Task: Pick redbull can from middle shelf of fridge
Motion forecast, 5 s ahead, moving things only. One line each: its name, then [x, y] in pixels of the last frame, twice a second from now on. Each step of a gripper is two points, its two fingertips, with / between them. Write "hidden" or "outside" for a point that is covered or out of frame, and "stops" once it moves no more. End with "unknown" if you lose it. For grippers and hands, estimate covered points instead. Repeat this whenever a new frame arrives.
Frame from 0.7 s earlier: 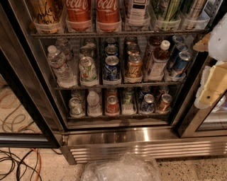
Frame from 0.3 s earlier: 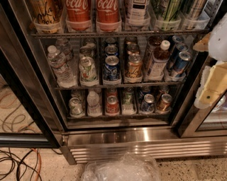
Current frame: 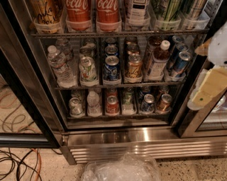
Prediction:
robot gripper: [190, 107]/[195, 51] [174, 115]/[194, 70] [164, 113]/[192, 75] [157, 106]/[190, 73] [150, 99]/[187, 71] [145, 100]/[183, 75] [145, 100]/[185, 83] [146, 98]/[190, 85] [150, 95]/[189, 86] [155, 90]/[185, 84] [161, 84]/[183, 79]

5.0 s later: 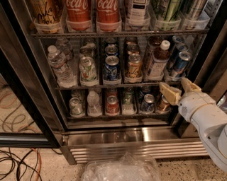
robot gripper: [161, 84]/[183, 79] [162, 78]/[185, 73] [163, 75]/[186, 71] [164, 73]/[187, 69] [165, 71]/[188, 68] [168, 69]/[191, 66] [168, 67]/[190, 64] [167, 66]/[190, 64] [168, 67]/[189, 65] stops

